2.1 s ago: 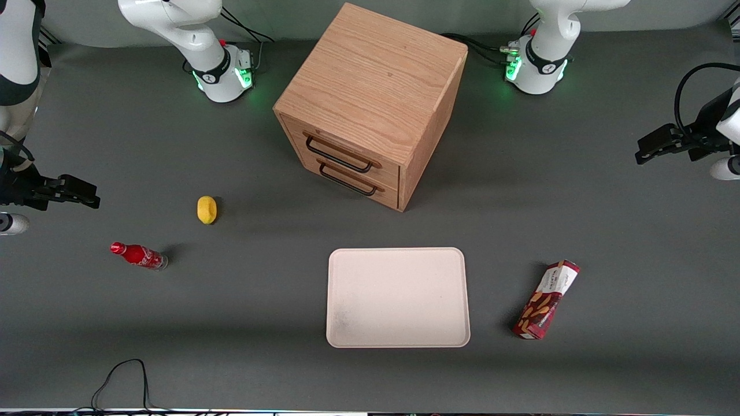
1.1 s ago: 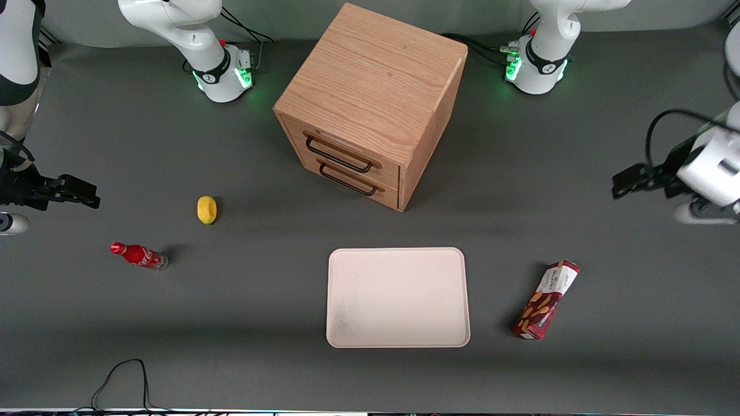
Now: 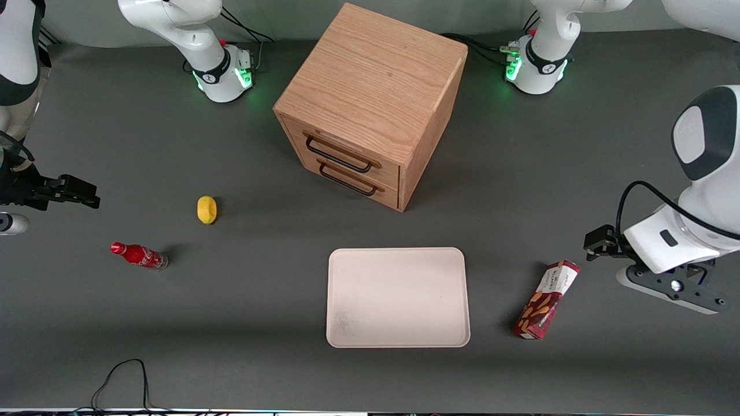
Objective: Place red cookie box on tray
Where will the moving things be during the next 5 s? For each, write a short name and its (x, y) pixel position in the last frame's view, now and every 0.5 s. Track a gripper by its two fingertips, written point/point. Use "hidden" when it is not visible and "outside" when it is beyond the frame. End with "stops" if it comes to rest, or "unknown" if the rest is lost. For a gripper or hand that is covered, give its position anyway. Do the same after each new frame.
red cookie box: (547, 300) (547, 300) (547, 300) (547, 300) (547, 301) (548, 301) (549, 301) (570, 289) (604, 248) (585, 233) (512, 226)
gripper: (591, 257)/(641, 274) (580, 261)/(625, 283) (550, 271)/(586, 292) (542, 280)/(574, 301) (538, 290)/(569, 310) (544, 297)/(556, 304) (551, 303)/(552, 303) (574, 290)/(575, 291) (616, 245)/(617, 246) (593, 232)/(594, 232) (510, 221)/(511, 221)

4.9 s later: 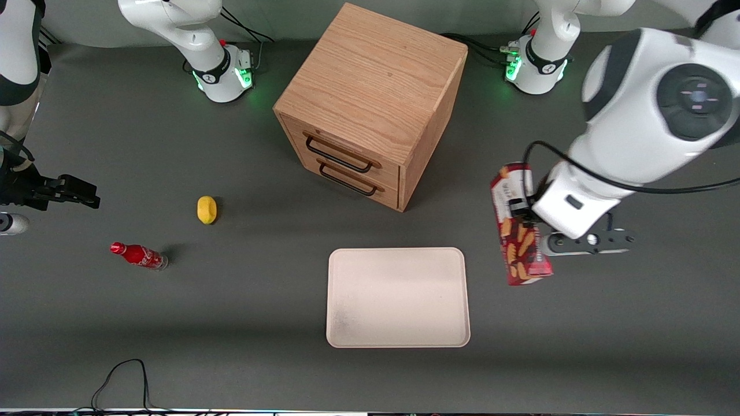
red cookie box: (520, 224) (489, 230) (462, 272) (459, 292) (457, 292) stops
gripper: (526, 223)/(527, 223) (489, 226)/(490, 225) (462, 272)/(463, 272) (460, 294)/(460, 294) (456, 294)/(457, 294) (455, 291)/(456, 291) (449, 291)/(460, 290) (440, 291)/(476, 288) (468, 257)/(512, 252) (529, 233)/(577, 223) (569, 216)/(617, 206)

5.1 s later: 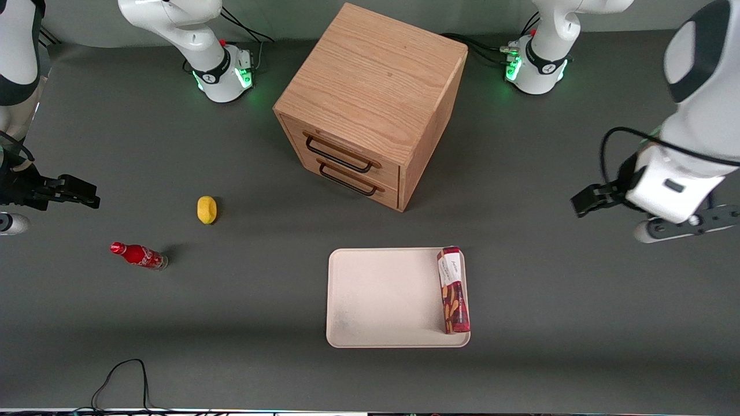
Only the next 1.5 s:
gripper: (579, 212)/(627, 203) (627, 191)/(675, 185) (638, 172)/(687, 167) (636, 165)/(685, 161)

